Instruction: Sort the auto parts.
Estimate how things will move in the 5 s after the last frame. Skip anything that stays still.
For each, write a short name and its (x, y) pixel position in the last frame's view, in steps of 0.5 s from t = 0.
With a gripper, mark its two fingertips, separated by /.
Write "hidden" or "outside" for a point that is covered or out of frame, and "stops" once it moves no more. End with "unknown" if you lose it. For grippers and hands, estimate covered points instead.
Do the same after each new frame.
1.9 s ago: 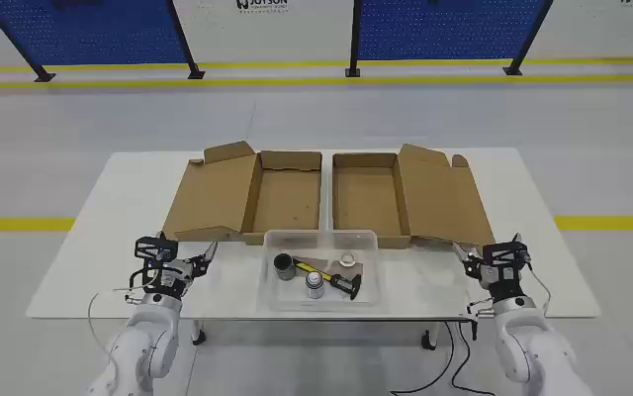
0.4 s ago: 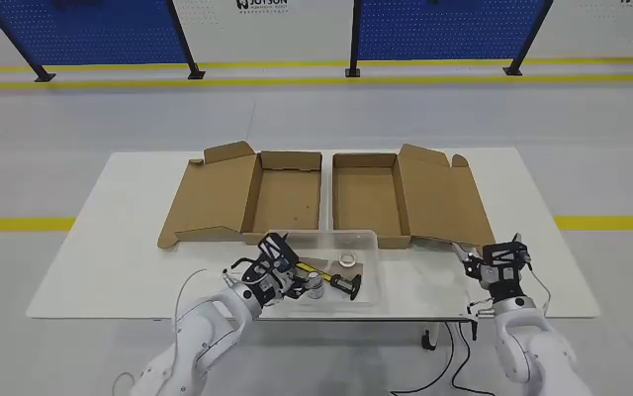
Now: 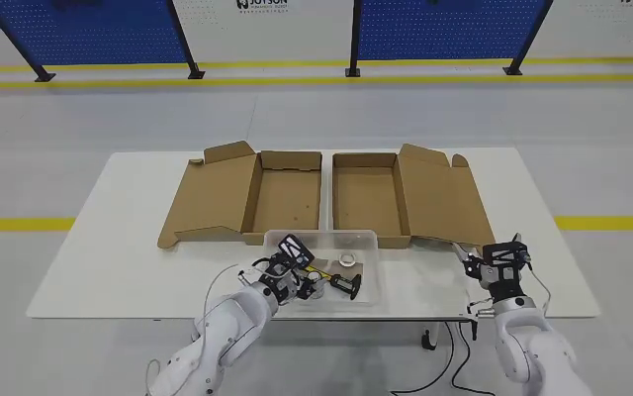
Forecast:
small spray can with white cap: (315, 285) (314, 284) (312, 283) (311, 282) (310, 281) (309, 279) (308, 273) (306, 260) (304, 241) (300, 220) (285, 203)
robot's left gripper: (287, 239)/(328, 281) (287, 245)/(326, 282) (295, 251)/(326, 283) (304, 260)/(323, 281) (305, 262)/(323, 282) (305, 259)/(320, 275) (308, 252)/(322, 266) (313, 229)/(329, 245) (320, 230)/(335, 247) (297, 190)/(314, 203) (283, 174)/(300, 184)

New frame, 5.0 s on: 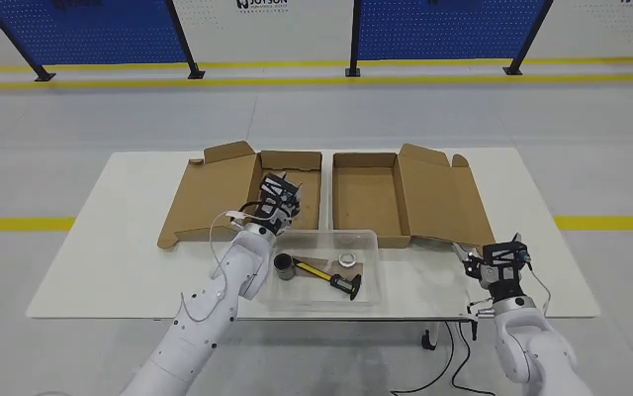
small spray can with white cap: (286, 203) (274, 205) (266, 211) (262, 213) (260, 215) stops
robot's left gripper: (283, 174)/(300, 184) (271, 175)/(287, 184) (263, 180)/(278, 189) (261, 185)/(276, 194) (255, 188)/(275, 200) (241, 182)/(285, 206) (244, 176)/(293, 203) (278, 207)/(315, 257) (288, 228)/(312, 285) (288, 226)/(314, 281) (292, 230)/(310, 275)

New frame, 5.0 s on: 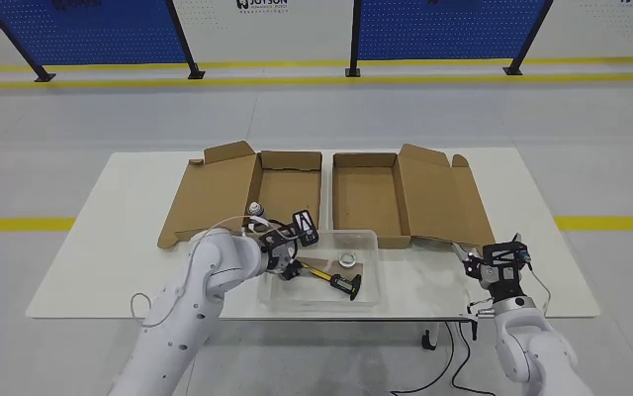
dark metal sleeve: (285, 266) (285, 266) (285, 266) (286, 267) (287, 267) (288, 270) (291, 275) (293, 280) (295, 279) (310, 267) (332, 277)
robot's left gripper: (292, 230)/(310, 275) (287, 236)/(299, 269) (283, 240)/(292, 263) (283, 243)/(289, 261) (283, 243)/(288, 259) (281, 248)/(285, 261) (290, 257)/(292, 266) (293, 268)/(295, 276) (295, 270)/(296, 272) (305, 256)/(306, 258) (328, 263)/(329, 265)

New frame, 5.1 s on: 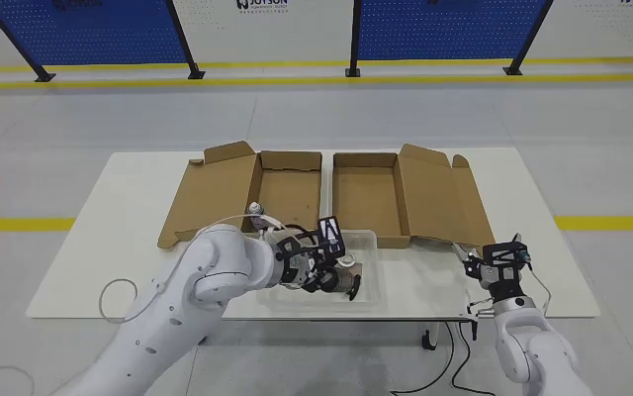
dark metal sleeve: (336, 280) (339, 274) (335, 248) (328, 212) (311, 207) (305, 212) (305, 215) stops
robot's left gripper: (333, 268)/(333, 270) (336, 270)/(337, 272) (331, 237)/(332, 239) (321, 203)/(323, 205) (304, 199)/(305, 200) (302, 205)/(303, 206) (299, 207)/(300, 208) (299, 207)/(300, 209) (298, 210)/(299, 211) (300, 210)/(302, 212) (300, 208)/(304, 212)

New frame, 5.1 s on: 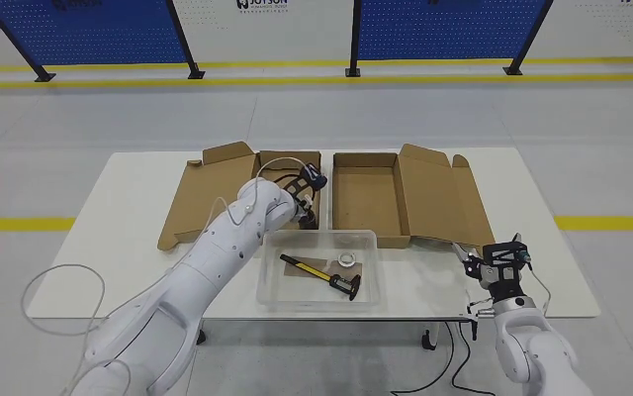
robot's left gripper: (300, 207)/(304, 212) (305, 188)/(317, 199) (279, 167)/(317, 189) (224, 191)/(288, 206) (183, 208)/(252, 212) (178, 206)/(247, 209) stops
robot's right gripper: (452, 243)/(516, 235) (452, 243)/(516, 235) (452, 243)/(516, 235) (452, 243)/(516, 235) (452, 243)/(516, 235) (452, 243)/(516, 235) (414, 225)/(478, 201) (365, 234)/(414, 196) (354, 260)/(389, 217) (353, 265)/(385, 221) (338, 270)/(373, 228)

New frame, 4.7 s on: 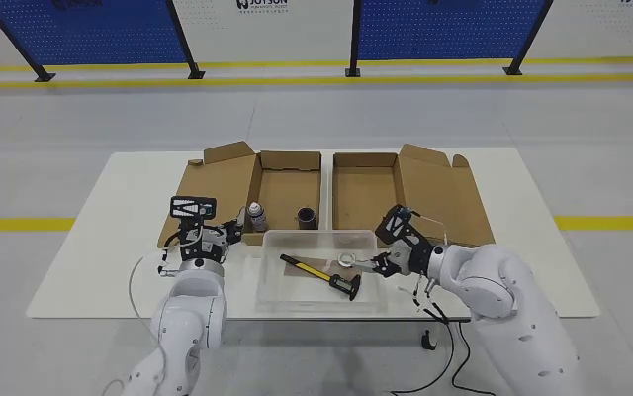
black and yellow caliper: (324, 276) (324, 276) (324, 276) (324, 276) (324, 276) (324, 276) (324, 276) (323, 274) (322, 268) (322, 256) (322, 244)
robot's right gripper: (352, 266)/(384, 222) (329, 275)/(364, 235) (319, 293)/(349, 251) (322, 296)/(345, 263) (325, 297)/(344, 266) (328, 292)/(341, 272) (329, 290)/(342, 271) (332, 286)/(340, 275) (327, 281)/(335, 270) (327, 272)/(336, 261) (327, 261)/(338, 251)

